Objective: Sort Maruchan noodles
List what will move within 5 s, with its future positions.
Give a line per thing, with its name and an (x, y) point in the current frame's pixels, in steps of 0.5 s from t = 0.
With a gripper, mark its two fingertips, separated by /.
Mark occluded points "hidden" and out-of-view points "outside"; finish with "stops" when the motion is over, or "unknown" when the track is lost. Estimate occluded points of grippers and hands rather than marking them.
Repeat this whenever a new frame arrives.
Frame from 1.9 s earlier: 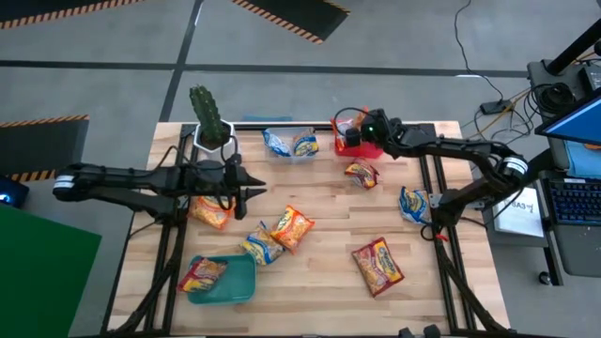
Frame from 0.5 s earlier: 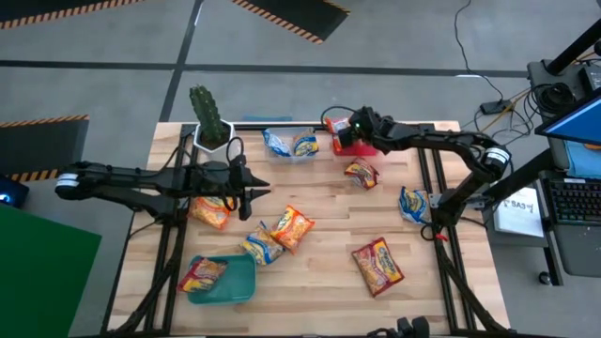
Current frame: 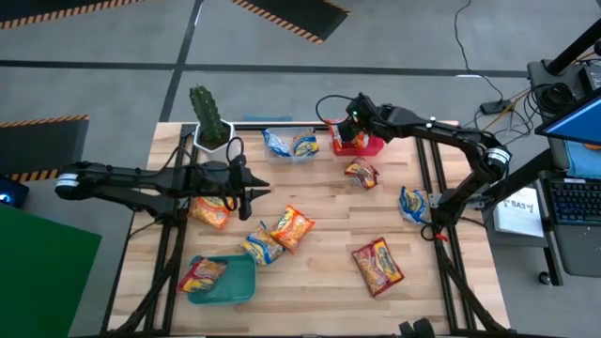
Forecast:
dark red noodle packet: (362, 173) (362, 173) (362, 173) (358, 172) (353, 172) (348, 171) (318, 192) (271, 228) (252, 248) (240, 263) (228, 279)
robot's left gripper: (269, 185)/(270, 190) (269, 186)/(270, 190) (270, 185)/(270, 190) (271, 184)/(272, 189) (271, 184)/(272, 188) (272, 183)/(272, 188) (269, 199)/(269, 204) (252, 230)/(251, 236) (236, 219)/(236, 225) (235, 225)/(234, 231) (217, 247)/(217, 253)
robot's right gripper: (352, 123)/(364, 118) (346, 166)/(356, 156) (356, 180)/(366, 172) (357, 182)/(364, 176) (358, 179)/(358, 179) (346, 174)/(347, 174) (310, 190)/(311, 190) (277, 230)/(277, 230) (243, 256)/(243, 256) (231, 278)/(231, 277) (232, 281)/(232, 279)

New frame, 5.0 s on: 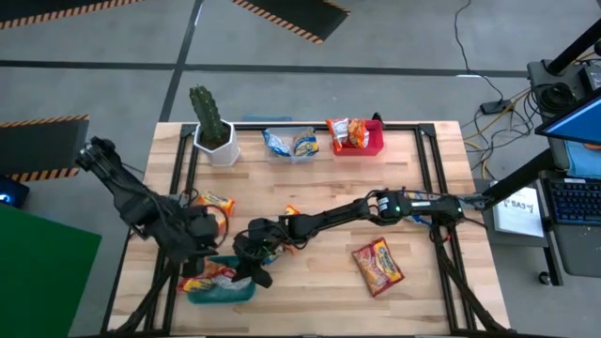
dark red noodle packet: (228, 279) (228, 282) (229, 286) (232, 287) stops
blue noodle packet: (262, 245) hidden hidden hidden hidden (262, 245) (263, 245) (268, 241) (272, 237) (271, 232) (270, 225)
robot's left gripper: (217, 247)/(217, 253) (219, 266)/(219, 271) (224, 277)/(224, 282) (223, 282)/(222, 287) (234, 271)/(233, 277) (253, 242)/(253, 247) (262, 236)/(261, 241) (266, 240)/(266, 245) (279, 214)/(280, 219) (262, 226)/(262, 231) (265, 204)/(265, 208)
robot's right gripper: (232, 281)/(232, 279) (236, 290)/(233, 284) (236, 293)/(233, 286) (236, 291)/(232, 284) (251, 280)/(247, 273) (288, 254)/(286, 246) (305, 241)/(304, 233) (305, 234)/(304, 226) (304, 210)/(307, 204) (306, 207)/(309, 202) (303, 200)/(306, 197)

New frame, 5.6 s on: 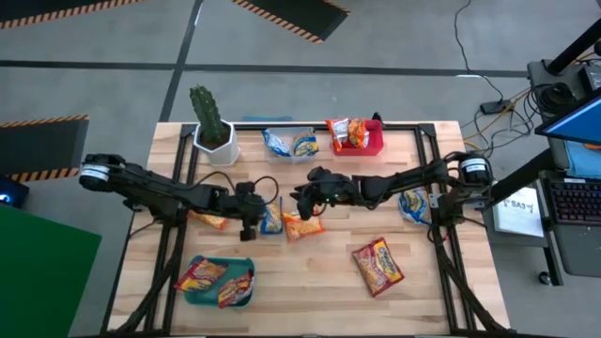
blue noodle packet: (270, 216) (267, 208) (266, 208) (264, 208) (263, 208) (261, 208) (262, 208) (265, 204) (285, 183) (294, 154) (294, 133)
robot's left gripper: (265, 213)/(265, 218) (257, 202)/(257, 206) (256, 210)/(257, 214) (254, 212)/(255, 216) (256, 212)/(256, 216) (256, 212)/(257, 216) (256, 212)/(257, 216) (258, 207)/(258, 211) (258, 196)/(259, 201) (258, 184)/(258, 190) (255, 176)/(256, 181)
robot's right gripper: (290, 193)/(294, 189) (279, 194)/(289, 186) (278, 194)/(289, 185) (274, 194)/(285, 184) (268, 203)/(277, 193) (261, 208)/(266, 201) (263, 205)/(264, 204) (263, 202)/(263, 201) (286, 184)/(287, 182) (295, 158)/(296, 156) (295, 131)/(296, 130)

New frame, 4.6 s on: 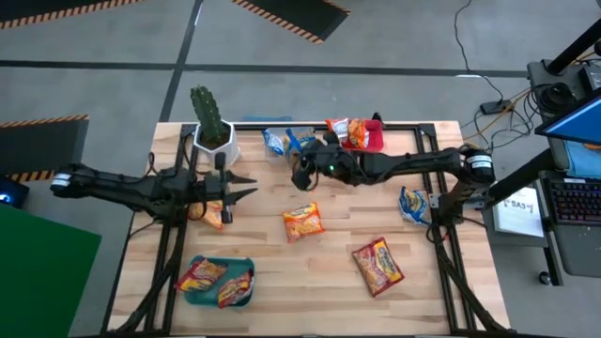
blue noodle packet: (295, 148) (294, 129) (292, 136) (292, 135) (292, 135) (291, 138) (289, 141) stops
robot's right gripper: (295, 150)/(296, 149) (295, 131)/(297, 129) (293, 138)/(297, 136) (290, 136)/(299, 131) (297, 118)/(299, 117) (292, 120)/(292, 120) (294, 134)/(294, 134) (289, 133)/(289, 133) (291, 141)/(291, 141) (290, 133)/(290, 133) (292, 158)/(292, 158)

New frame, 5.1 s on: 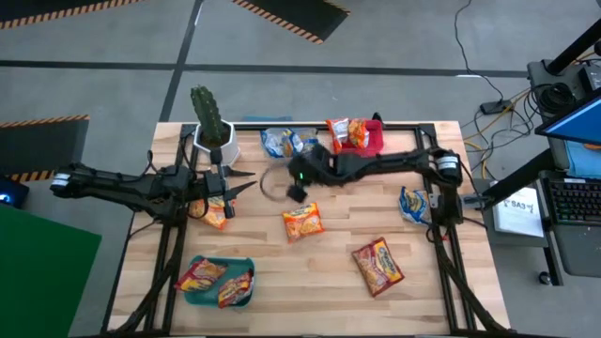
robot's left gripper: (256, 175)/(257, 180) (262, 178)/(263, 184) (278, 202)/(279, 207) (285, 221)/(285, 226) (289, 226)/(289, 231) (292, 221)/(293, 228) (294, 215)/(296, 230) (296, 220)/(297, 227) (296, 220)/(297, 231) (291, 223)/(291, 234) (288, 225)/(289, 234)
robot's right gripper: (297, 171)/(297, 171) (307, 215)/(307, 215) (312, 212)/(312, 212) (314, 213)/(314, 213) (315, 212)/(315, 212) (315, 212)/(315, 212) (315, 212)/(315, 212) (314, 205)/(315, 204) (317, 218)/(324, 213) (315, 223)/(324, 218) (307, 223)/(315, 218)

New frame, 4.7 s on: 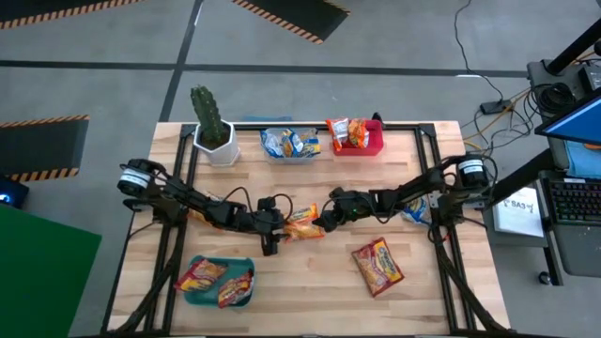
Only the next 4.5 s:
orange noodle packet: (302, 223) (302, 224) (301, 224) (301, 223) (303, 220) (319, 192) (356, 133) (375, 134) stops
robot's left gripper: (288, 224)/(289, 234) (288, 225)/(289, 234) (289, 225)/(289, 234) (290, 225)/(290, 234) (289, 223)/(290, 233) (282, 206)/(282, 218) (270, 181)/(272, 193) stops
robot's right gripper: (312, 223)/(320, 218) (303, 224)/(310, 219) (299, 223)/(304, 219) (299, 222)/(304, 218) (301, 221)/(301, 220) (316, 191)/(316, 191) (371, 123)/(371, 123) (383, 125)/(383, 124) (378, 119)/(378, 118) (376, 121)/(376, 121)

